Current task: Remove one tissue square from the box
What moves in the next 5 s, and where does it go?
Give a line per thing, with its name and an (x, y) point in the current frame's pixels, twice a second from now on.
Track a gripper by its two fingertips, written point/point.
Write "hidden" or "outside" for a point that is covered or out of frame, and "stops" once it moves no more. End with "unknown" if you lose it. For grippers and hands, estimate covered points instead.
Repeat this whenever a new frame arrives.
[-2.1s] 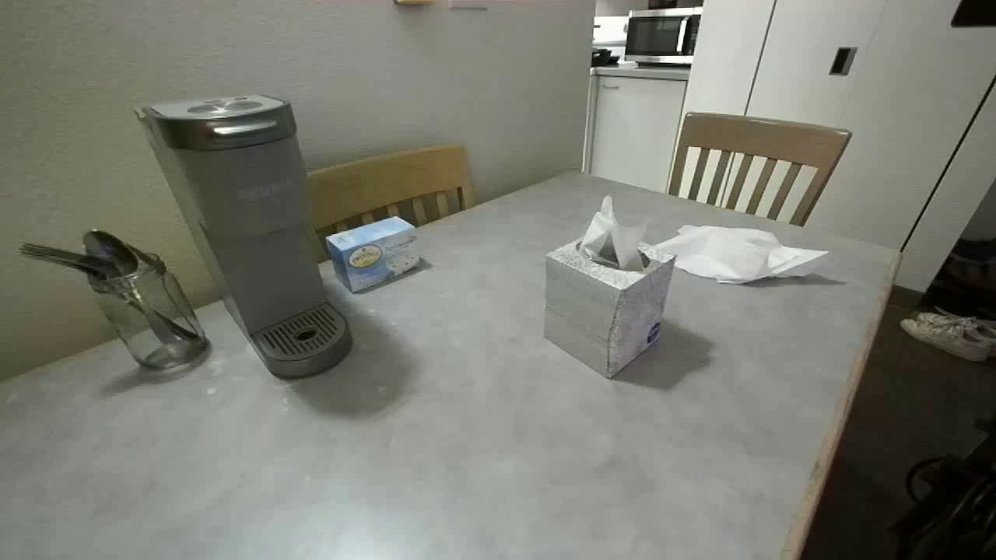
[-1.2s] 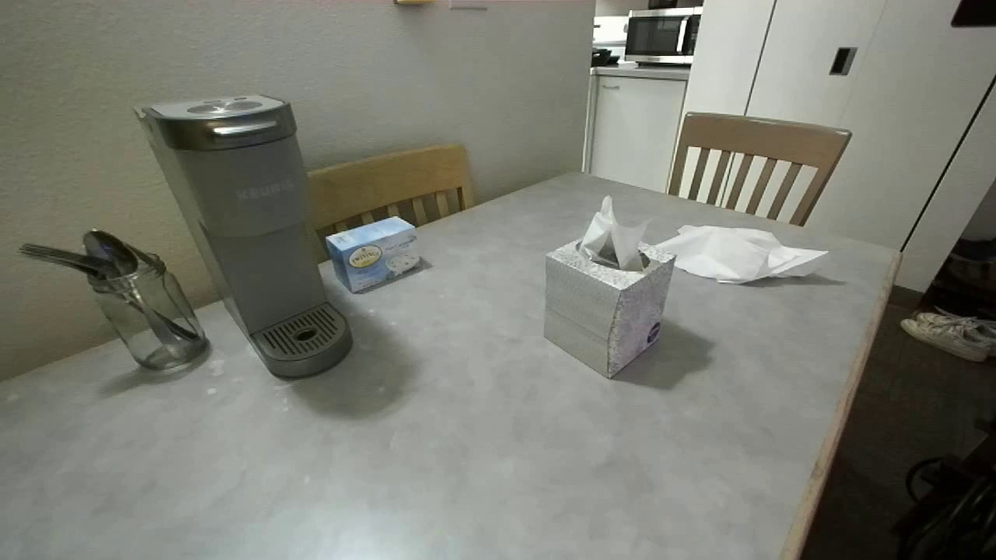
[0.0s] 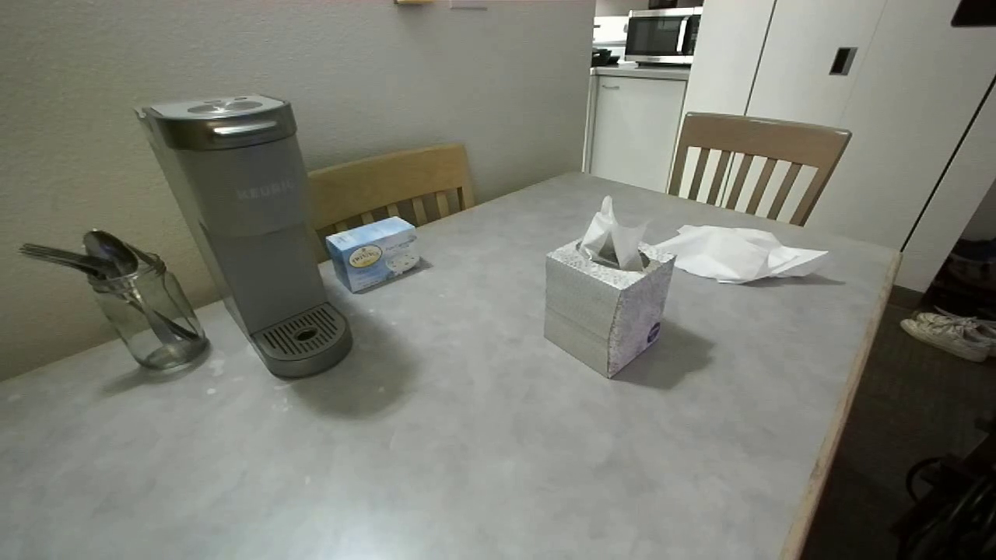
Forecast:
gripper: (972, 24)/(971, 24) (885, 8)/(878, 9) (778, 23)/(773, 21) (735, 51)/(735, 47) (731, 49)/(730, 45) (664, 79)/(658, 100) (612, 133)/(601, 163) (611, 150)/(581, 182) (631, 178)/(585, 202) (617, 199)/(574, 211) (618, 196)/(587, 212)

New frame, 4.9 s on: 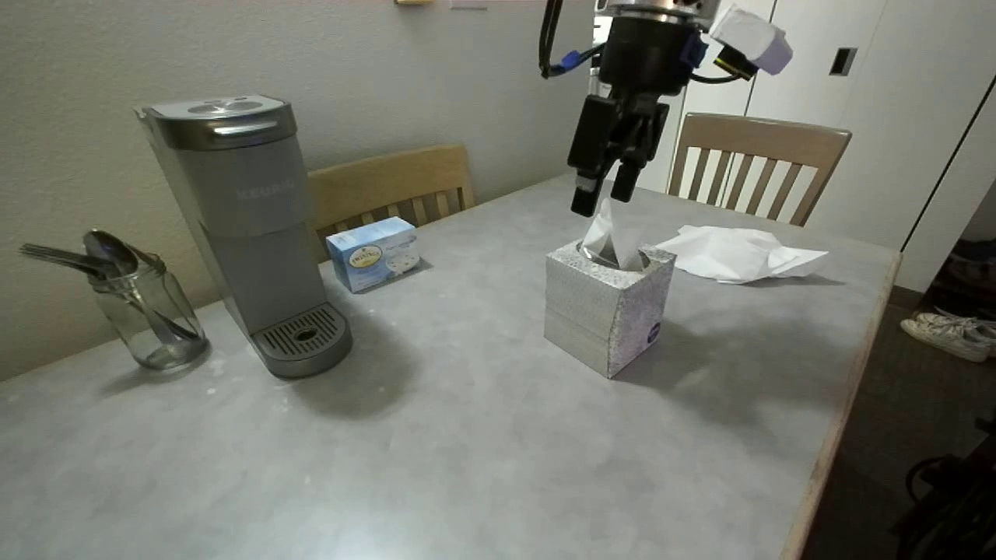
white tissue: (610, 236) (610, 237) (612, 240) (614, 237) (605, 220) (586, 194) (563, 115) (558, 57) (607, 60) (668, 77) (694, 138)
patterned tissue box: (608, 306) (608, 306) (608, 306) (608, 306) (607, 305) (604, 304) (589, 303) stops
gripper: (616, 198)/(583, 212) (627, 196)/(601, 218) (638, 215)/(616, 238) (624, 224)/(617, 236) (614, 227)/(614, 227) (591, 152)/(591, 153) (572, 19)/(572, 19) outside outside (685, 14)/(685, 14) (707, 89)/(707, 90)

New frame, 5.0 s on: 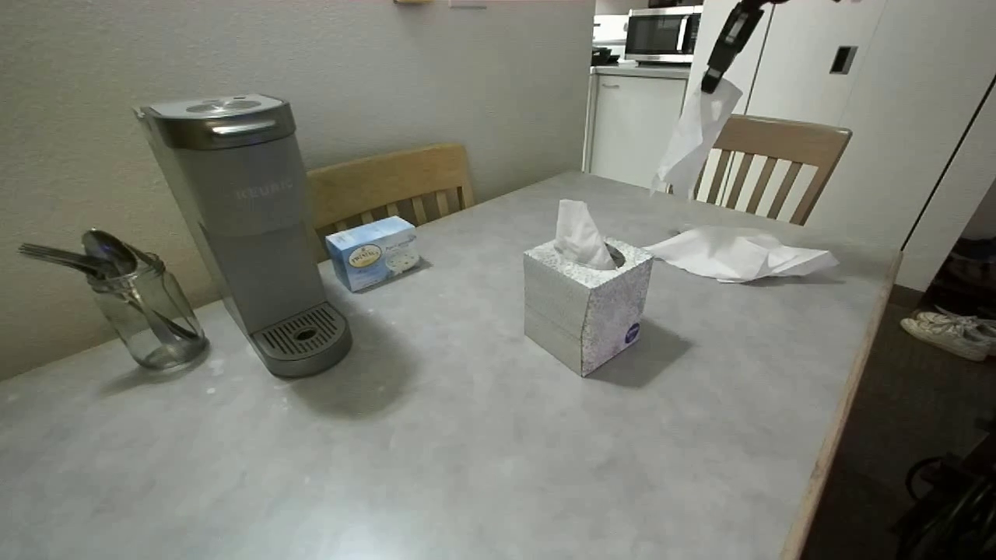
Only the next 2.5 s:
white tissue: (694, 138) (704, 192) (698, 219) (692, 238) stops
gripper: (707, 89)/(707, 90) (717, 151)/(717, 152) (725, 205)/(725, 205) (717, 227)/(711, 235) (696, 148)/(677, 168) (677, 62)/(646, 79)

